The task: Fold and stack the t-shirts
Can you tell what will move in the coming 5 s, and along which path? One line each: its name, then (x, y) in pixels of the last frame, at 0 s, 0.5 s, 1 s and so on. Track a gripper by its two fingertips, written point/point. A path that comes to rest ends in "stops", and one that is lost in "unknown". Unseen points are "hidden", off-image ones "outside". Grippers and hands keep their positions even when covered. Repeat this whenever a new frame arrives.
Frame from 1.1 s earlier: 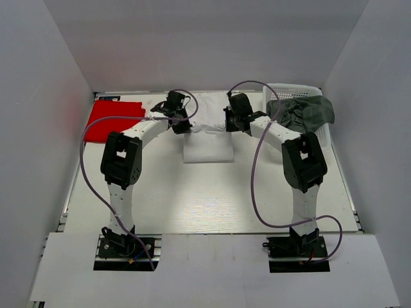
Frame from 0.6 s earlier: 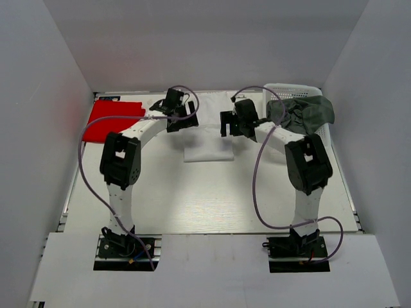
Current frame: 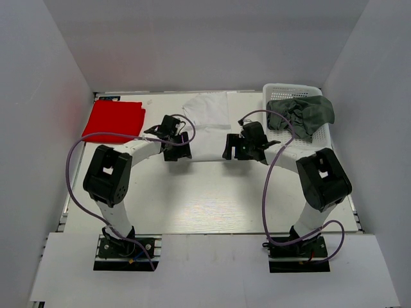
white t-shirt: (208, 128) (208, 131) (209, 147) (209, 165) (207, 164) (206, 157) (207, 147) (206, 140) (205, 139) (205, 139) (198, 137)
robot's left gripper: (177, 159)/(191, 157) (187, 158)/(187, 158) (186, 181)/(186, 181) (189, 183)/(189, 183) (183, 160)/(183, 160) (181, 144)/(181, 144) (183, 124)/(183, 124) (166, 124)/(182, 116) (173, 137)/(189, 131) (183, 142)/(191, 139) (184, 135)/(185, 135)
robot's right gripper: (223, 156)/(238, 155) (228, 156)/(229, 157) (232, 175)/(232, 175) (235, 187)/(235, 187) (233, 169)/(233, 169) (233, 159)/(233, 159) (232, 138)/(232, 138) (218, 118)/(230, 120) (208, 124)/(220, 123) (203, 129)/(214, 130) (207, 130)/(219, 129)

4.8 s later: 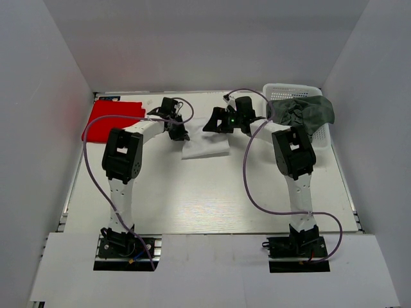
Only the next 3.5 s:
white t-shirt: (205, 138) (187, 135) (161, 132) (141, 125) (132, 121) (124, 117) (119, 119) (114, 119)
robot's left gripper: (187, 139)/(188, 139) (168, 133)/(169, 133) (140, 119)/(141, 120) (122, 104)/(123, 104) (118, 97)/(119, 98) (114, 96)/(115, 96) (102, 105)/(103, 105) (81, 107)/(100, 109)
robot's right gripper: (203, 129)/(214, 130) (218, 127)/(232, 124) (229, 137)/(245, 136) (231, 139)/(248, 138) (231, 140)/(247, 138) (230, 140)/(247, 139) stops

